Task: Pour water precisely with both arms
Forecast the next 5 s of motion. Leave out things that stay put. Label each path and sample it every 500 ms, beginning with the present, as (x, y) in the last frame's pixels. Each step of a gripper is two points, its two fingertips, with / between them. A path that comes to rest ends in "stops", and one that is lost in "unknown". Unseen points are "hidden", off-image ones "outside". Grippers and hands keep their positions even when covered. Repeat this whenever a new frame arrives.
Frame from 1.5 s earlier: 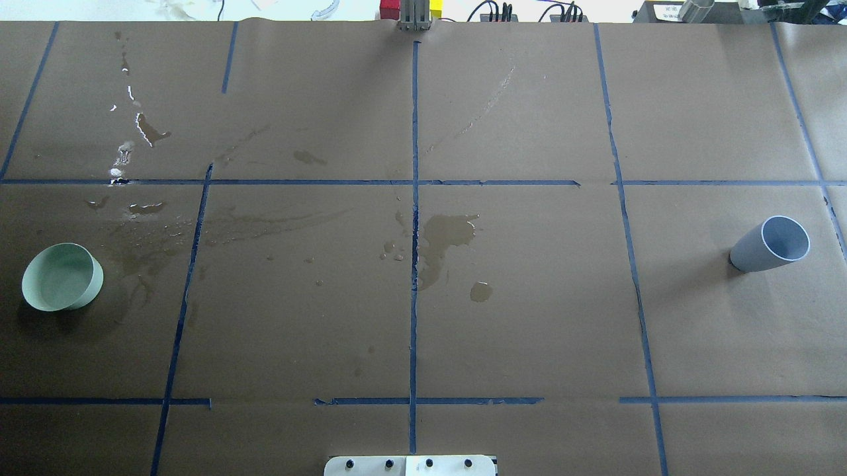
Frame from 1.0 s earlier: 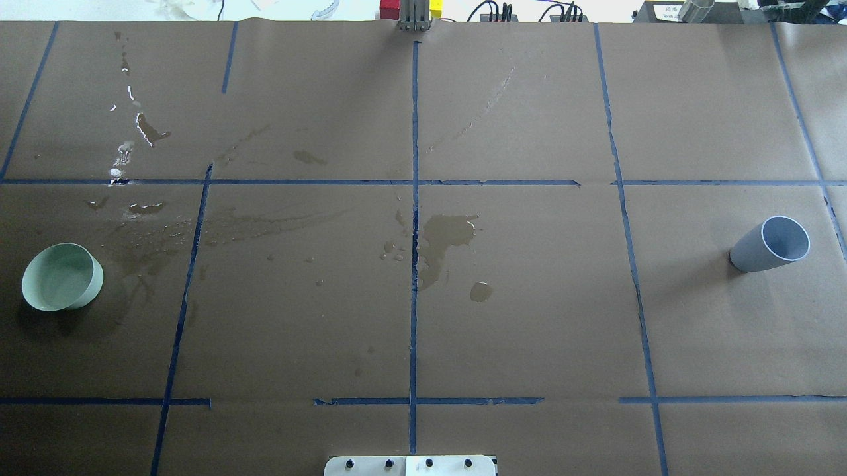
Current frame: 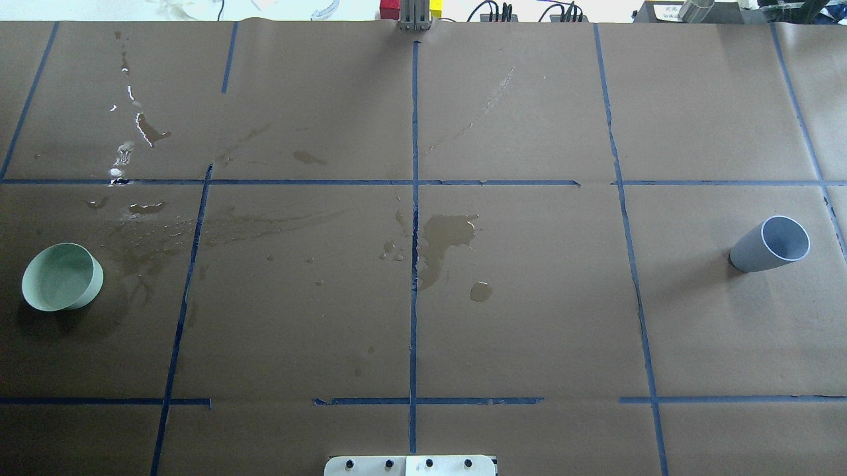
light green bowl: (62, 278) (62, 278) (62, 278) (62, 278) (62, 278) (76, 272) (138, 249) (243, 245) (344, 268) (396, 279) (417, 279)
robot's left gripper: outside outside outside outside/(43, 271) (18, 283)/(51, 283) (46, 279)/(48, 279) (104, 248)/(106, 248) (222, 253)/(224, 253) (323, 274)/(325, 273) (367, 286)/(369, 286) (387, 286)/(388, 285)

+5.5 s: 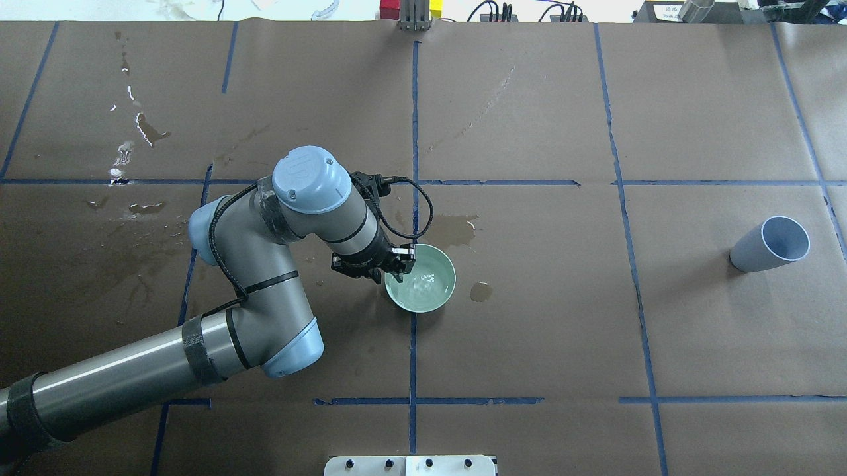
robot's left gripper: (382, 280)/(400, 278) (351, 277)/(398, 271) (335, 279)/(384, 274) (331, 279)/(380, 274) (331, 278)/(380, 273) (330, 277)/(380, 271) (330, 275)/(379, 269) (329, 274)/(379, 268) (329, 272)/(378, 265) (323, 274)/(372, 267) (320, 275)/(369, 268)
robot's right gripper: outside outside outside (800, 280)/(846, 276) (780, 283)/(829, 280) (770, 277)/(823, 273) (765, 270)/(819, 270) (757, 258)/(811, 258) (745, 253)/(798, 253) stops

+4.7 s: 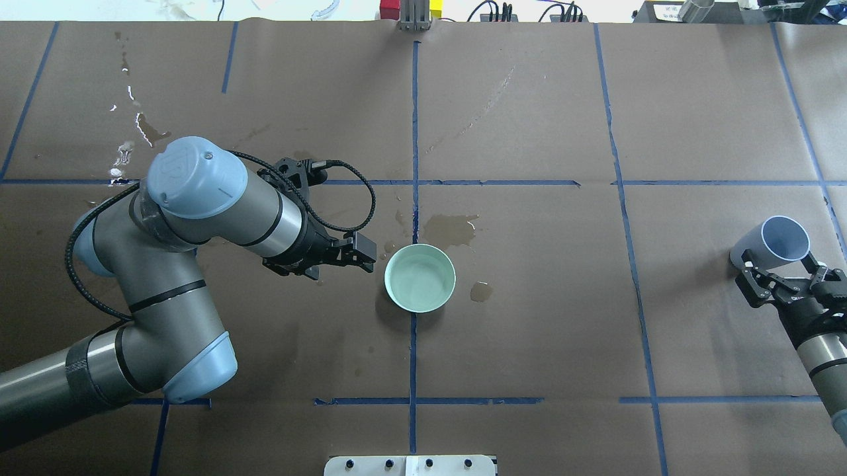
blue cup: (769, 245) (768, 244) (768, 244) (768, 244) (771, 244) (771, 241) (769, 236) (766, 232) (753, 221) (709, 209) (631, 209)
robot's left gripper: (320, 274)/(370, 268) (318, 275)/(368, 269) (317, 276)/(366, 269) (316, 275)/(365, 268) (315, 274)/(365, 266) (315, 273)/(365, 266) (315, 272)/(365, 265) (315, 270)/(364, 263) (314, 271)/(364, 263) (301, 270)/(350, 262) (275, 269)/(324, 260)
robot's right gripper: (745, 252)/(799, 252) (739, 253)/(792, 253) (738, 254)/(792, 252) (736, 253)/(789, 251) (743, 249)/(797, 246) (740, 243)/(794, 242) (737, 239)/(790, 237) (736, 229)/(783, 228) (722, 220)/(768, 217) (682, 207)/(729, 200) (595, 209)/(641, 199)

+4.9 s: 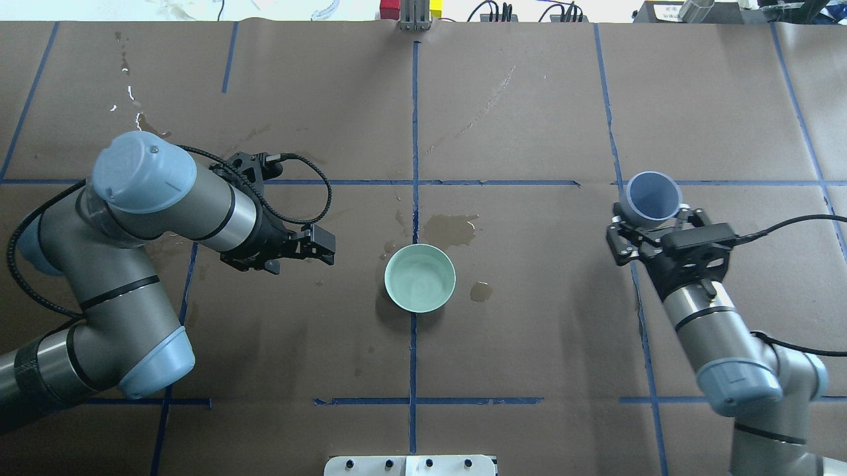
blue cup: (648, 202) (582, 229) (525, 247) (497, 246) (486, 242) (486, 236) (491, 233) (490, 235) (480, 238) stops
robot's left gripper: (281, 269)/(331, 260) (257, 266)/(306, 257) (244, 264)/(293, 254) (239, 264)/(289, 254) stops
robot's right gripper: (617, 205)/(664, 196) (541, 228)/(586, 215) (499, 251)/(544, 234) (475, 250)/(520, 231) (465, 248)/(505, 227) (471, 241)/(500, 214) (478, 238)/(497, 210) (481, 241)/(490, 212) (472, 244)/(476, 215) (468, 244)/(468, 215) (474, 240)/(466, 212)

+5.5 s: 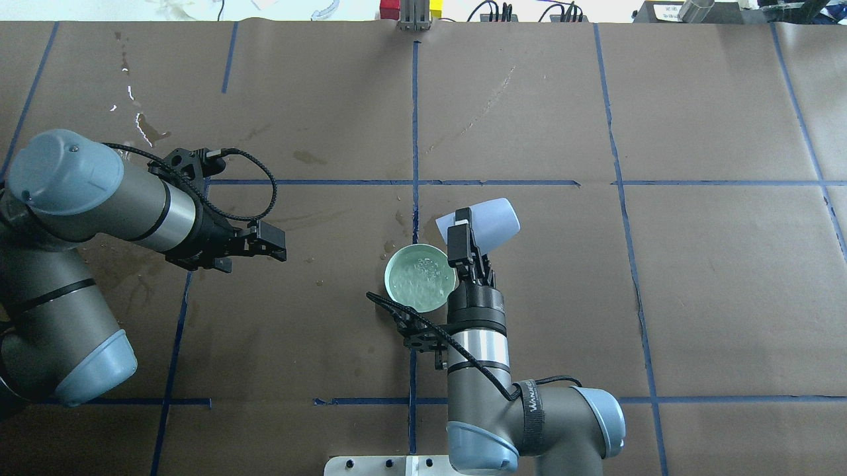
blue cup: (479, 229) (484, 230) (517, 229) (549, 227) (599, 226) (685, 226) (745, 219) (756, 213) (760, 216) (766, 219) (767, 223)
robot's right gripper: (477, 236)/(463, 209) (475, 236)/(477, 207) (466, 236)/(493, 209) (497, 232)/(543, 212) (567, 233)/(618, 221) (656, 227)/(705, 222) (713, 217)/(761, 216) (721, 210)/(768, 212) (725, 214)/(771, 216) (736, 215)/(780, 220) (734, 217)/(787, 223)

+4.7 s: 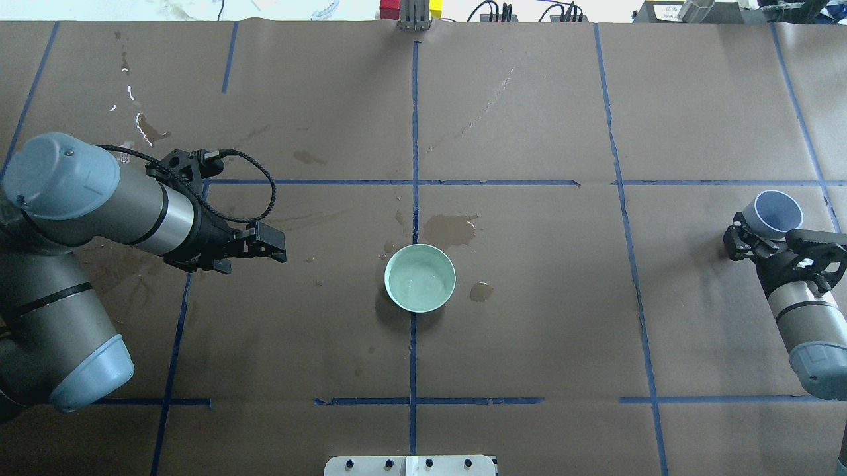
robot's left gripper: (233, 268)/(283, 257) (233, 267)/(283, 257) (233, 266)/(283, 256) (235, 270)/(286, 259) (265, 281)/(316, 267) (309, 288)/(362, 276) (338, 292)/(389, 282) (361, 293)/(409, 282) (368, 293)/(411, 283) (381, 295)/(406, 289) (389, 288)/(390, 287)
robot's right gripper: (736, 216)/(782, 221) (736, 216)/(788, 223) (751, 201)/(804, 209) (780, 173)/(837, 181) (802, 156)/outside outside outside outside outside outside outside

